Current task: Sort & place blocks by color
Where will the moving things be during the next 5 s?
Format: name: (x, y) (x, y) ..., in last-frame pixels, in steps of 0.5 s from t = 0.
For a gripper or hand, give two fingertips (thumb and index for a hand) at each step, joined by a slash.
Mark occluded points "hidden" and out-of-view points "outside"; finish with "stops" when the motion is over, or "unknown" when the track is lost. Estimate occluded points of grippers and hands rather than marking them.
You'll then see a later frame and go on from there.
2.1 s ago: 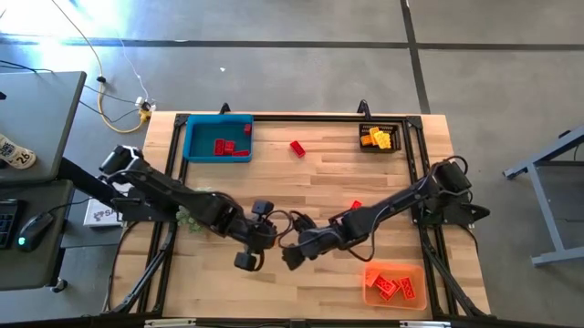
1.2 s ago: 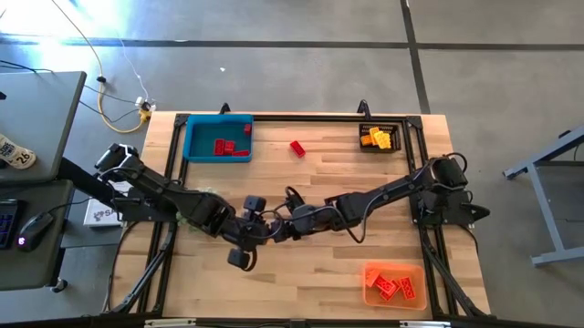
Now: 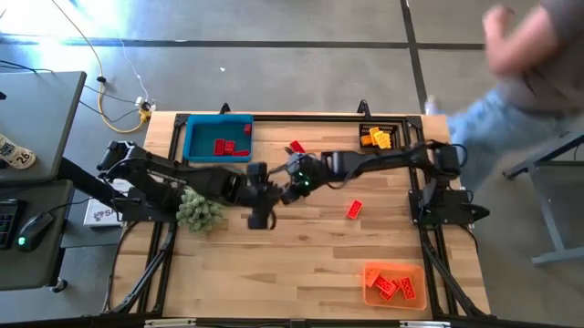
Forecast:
hand on the left: outside outside outside outside (253, 317)/(248, 308) (243, 308)/(240, 298) (211, 305)/(210, 294) outside outside outside outside
robot's left gripper: (272, 188)/(272, 204) (274, 165)/(278, 180) (289, 150)/(295, 165) (299, 144)/(302, 158) (298, 142)/(301, 155) (292, 127)/(292, 141) (274, 113)/(278, 126) (246, 92)/(254, 104) (231, 100)/(240, 111) stops
robot's right gripper: (283, 198)/(285, 197) (325, 162)/(328, 161) (364, 136)/(367, 134) (373, 125)/(376, 123) (368, 132)/(371, 130) (364, 135)/(371, 132) (349, 130)/(359, 127) (307, 113)/(316, 110) (287, 119)/(295, 115) (290, 140)/(299, 135) (293, 151)/(302, 145)

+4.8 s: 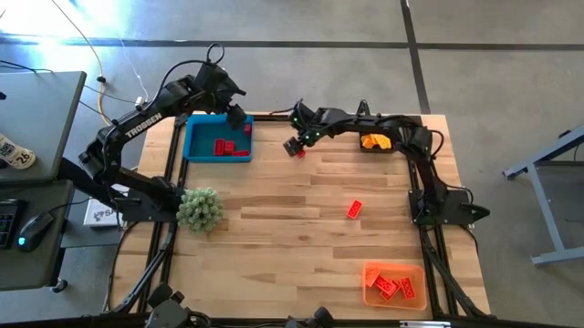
red block: (297, 149) (297, 149) (297, 149) (293, 147) (288, 145) (284, 143) (283, 144) (278, 144) (267, 140) (247, 132) (243, 133)
robot's left gripper: (232, 101)/(242, 111) (232, 101)/(242, 111) (234, 102)/(243, 112) (244, 107)/(248, 120) (258, 116)/(259, 132) (278, 132)/(276, 148) (285, 137)/(284, 155) (285, 144)/(284, 149) (273, 140)/(272, 145) (243, 130)/(244, 134) (237, 132)/(238, 136)
robot's right gripper: (292, 148)/(301, 143) (295, 156)/(304, 150) (299, 156)/(303, 154) (289, 150)/(292, 146) (290, 142)/(291, 139) (291, 149)/(291, 147) (289, 151)/(288, 149) (288, 151)/(288, 149) (286, 145)/(288, 139) (288, 136)/(295, 130) (298, 142)/(308, 134)

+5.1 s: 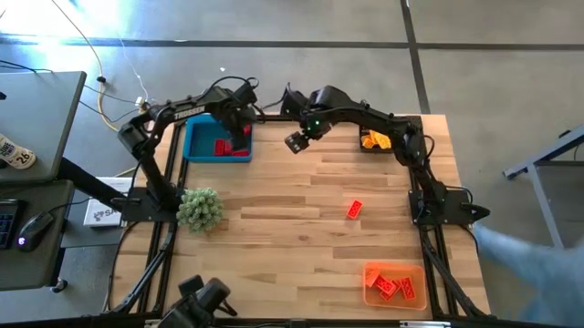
orange block: (354, 210) (354, 210) (354, 210) (354, 210) (354, 210) hidden hidden hidden (349, 215) (354, 223) (371, 242)
robot's left gripper: (237, 132)/(238, 136) (236, 129)/(239, 136) (242, 134)/(246, 141) (239, 137)/(244, 144) (240, 141)/(247, 148) (242, 144)/(248, 151) (242, 145)/(249, 152) (242, 145)/(249, 152) (243, 145)/(248, 152) (243, 144)/(248, 153) (248, 142)/(253, 151)
robot's right gripper: (301, 144)/(313, 137) (306, 156)/(316, 145) (305, 171)/(310, 158) (318, 177)/(320, 163) (354, 191)/(353, 177) (367, 209)/(359, 196) (360, 216)/(351, 205) (357, 216)/(352, 208) (352, 223)/(350, 215) (357, 234)/(357, 228) (373, 253)/(376, 247)

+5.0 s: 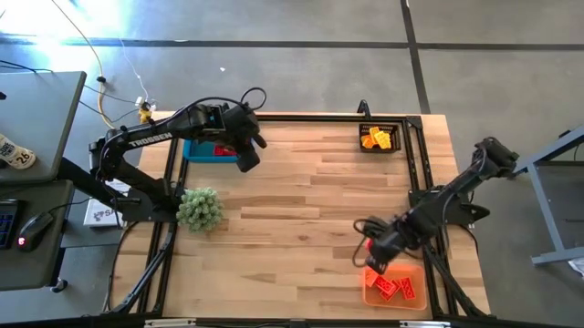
orange block: (371, 242) (374, 270) (372, 277) stops
robot's left gripper: (248, 142)/(253, 151) (253, 139)/(257, 148) (255, 141)/(260, 149) (259, 165)/(262, 175) (233, 181)/(235, 190) (228, 185)/(228, 194) (228, 184)/(229, 193) (227, 179)/(228, 188) stops
robot's right gripper: (373, 253)/(376, 247) (385, 283)/(390, 277) (384, 287)/(392, 275) (357, 241)/(363, 230) (336, 196)/(342, 184) (347, 172)/(354, 163) (349, 173)/(357, 163) (381, 159)/(386, 149) (376, 179)/(376, 171) (377, 203)/(374, 195) (371, 208)/(369, 200)

